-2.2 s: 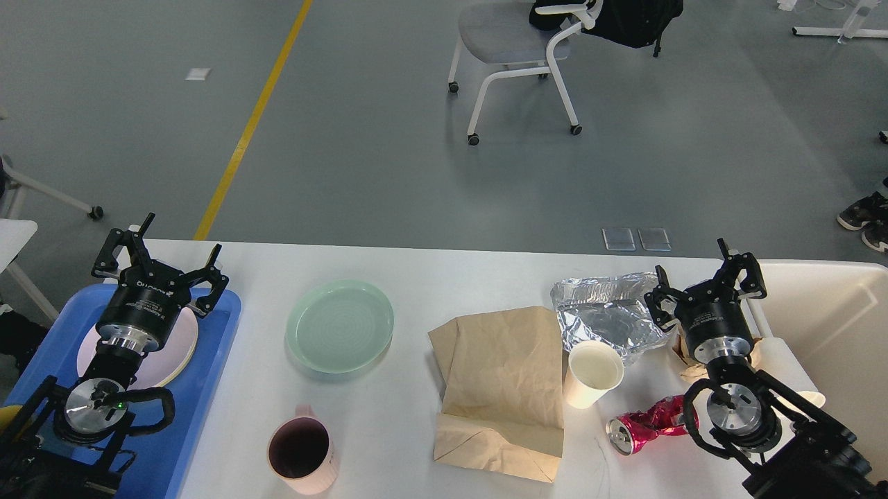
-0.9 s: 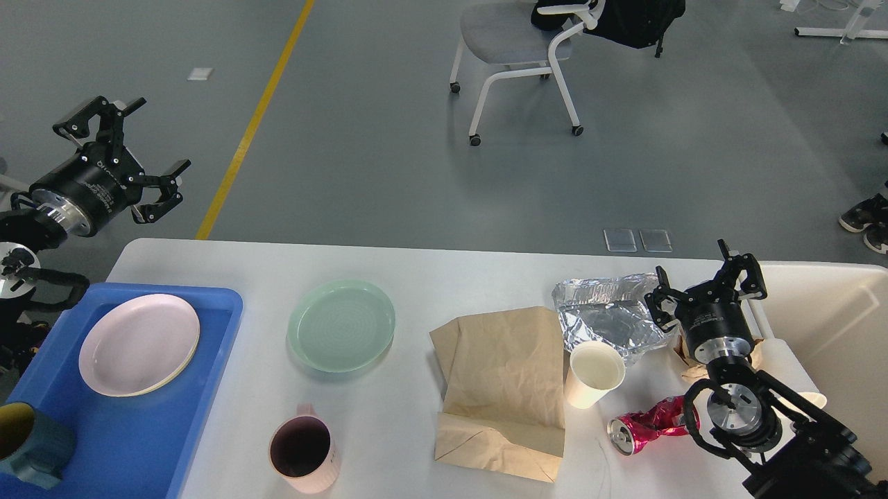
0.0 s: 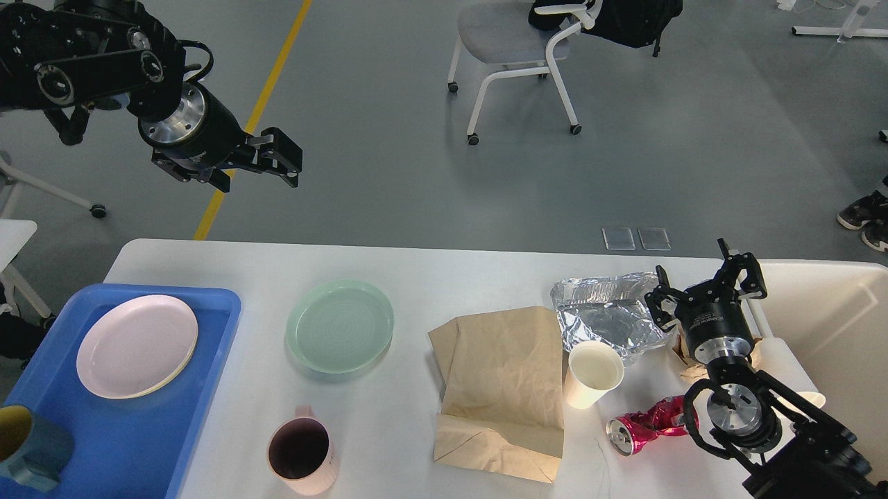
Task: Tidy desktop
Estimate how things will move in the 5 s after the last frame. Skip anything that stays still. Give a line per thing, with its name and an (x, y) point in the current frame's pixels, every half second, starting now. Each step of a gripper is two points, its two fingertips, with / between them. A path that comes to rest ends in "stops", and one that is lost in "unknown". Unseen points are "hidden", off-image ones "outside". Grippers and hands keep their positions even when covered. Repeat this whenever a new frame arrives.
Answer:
pink mug: (302, 453) (302, 453) (302, 453) (302, 453) (302, 453) (302, 453) (302, 453) (301, 454) (294, 455) (283, 454) (236, 382)
robot's left gripper: (292, 180)/(229, 183) (305, 244)/(220, 249) (294, 277)/(203, 287) (267, 320)/(192, 332) (278, 421)/(214, 434) (275, 447)/(215, 458) (290, 452)/(236, 461) (283, 462)/(251, 466) (273, 458)/(260, 460) (253, 460)/(253, 460) (210, 393)/(210, 393)

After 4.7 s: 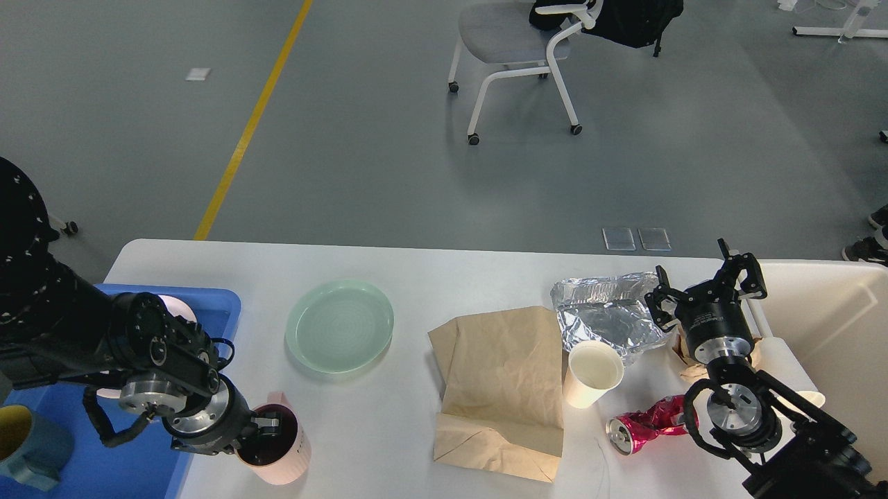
pink mug: (275, 441) (209, 351) (148, 312) (58, 370) (63, 410) (88, 435) (101, 447) stops
robot's left gripper: (245, 448)/(245, 448) (170, 337)/(170, 337) (132, 313)/(132, 313) outside (27, 434)/(27, 434) (63, 451)/(63, 451) (100, 439)/(32, 463) (90, 436)/(17, 463) (55, 342)/outside (181, 223)/(93, 237) (249, 228)/(163, 241)

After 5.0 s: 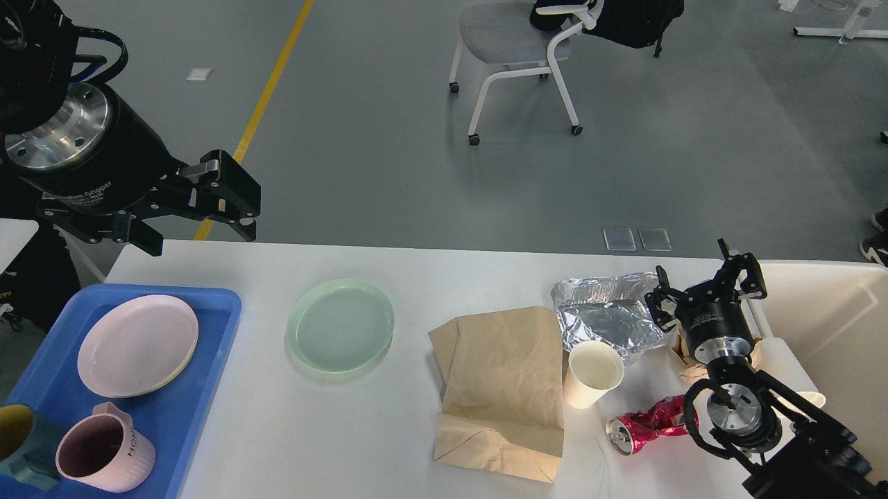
pale green plate: (340, 328) (340, 328) (340, 328) (340, 328) (340, 328) (340, 328) (340, 328) (340, 328) (331, 319) (315, 303) (300, 258)
robot's left gripper: (249, 228)/(164, 242) (288, 243)/(210, 258) (297, 255)/(236, 282) (290, 325)/(248, 366) (295, 334)/(264, 377) (306, 340)/(288, 365) (305, 347)/(295, 362) (301, 365)/(301, 365) (301, 366)/(301, 366) (252, 320)/(252, 320) (243, 261)/(243, 261)

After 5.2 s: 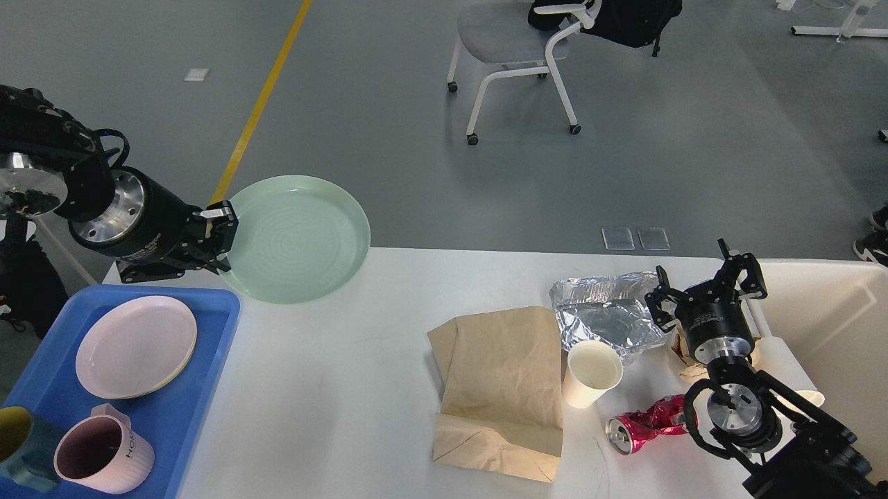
pale green plate: (294, 238) (139, 274) (105, 320) (103, 320) (126, 330) (136, 344) stops
robot's left gripper: (221, 264)/(221, 264) (54, 297)/(54, 297) (58, 369)/(58, 369) (42, 355)/(42, 355) (75, 359)/(61, 370) (86, 333)/(36, 374) (107, 241)/(71, 287) (174, 132)/(195, 187) (212, 160)/(258, 202) (205, 214)/(256, 248) (198, 209)/(253, 239)

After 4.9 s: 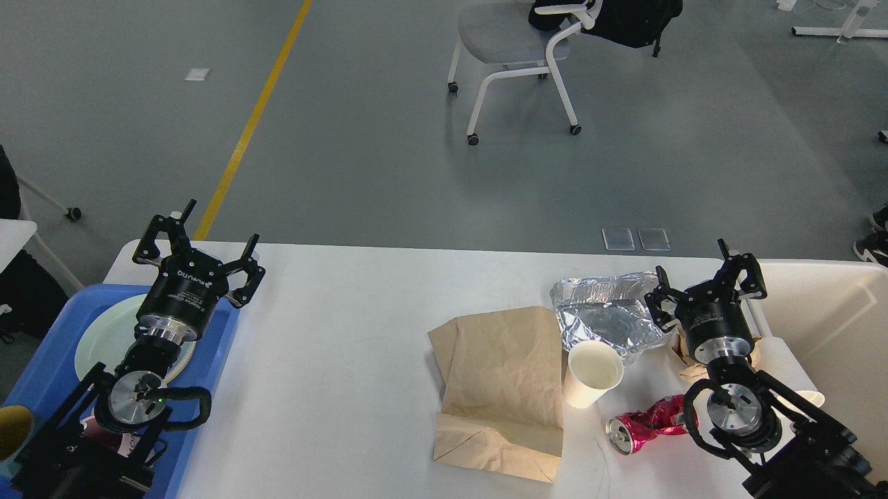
robot's left gripper: (201, 205)/(256, 237) (193, 209)/(249, 238) (186, 222)/(242, 248) (163, 225)/(225, 244) (172, 228)/(234, 247) stops
robot's right gripper: (720, 240)/(664, 265) (720, 240)/(664, 265) (720, 240)/(664, 265) (720, 241)/(665, 266) (720, 241)/(664, 265) (720, 240)/(664, 265) (720, 240)/(664, 265) (726, 234)/(670, 259) (862, 228)/(793, 252) (861, 247)/(795, 271) (831, 261)/(768, 286)

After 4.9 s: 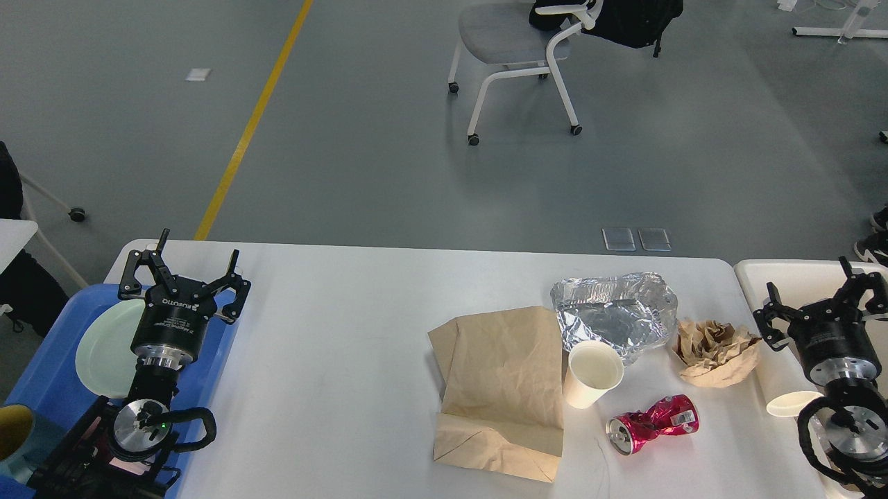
robot's right gripper: (840, 260)/(775, 283) (753, 225)/(696, 253) (727, 184)/(670, 214) (724, 176)/(668, 207) (725, 170)/(668, 202) (734, 161)/(681, 198) (671, 117)/(668, 170) (566, 155)/(618, 179) (628, 264)/(711, 257) (592, 255)/(678, 257) (542, 355)/(611, 366)

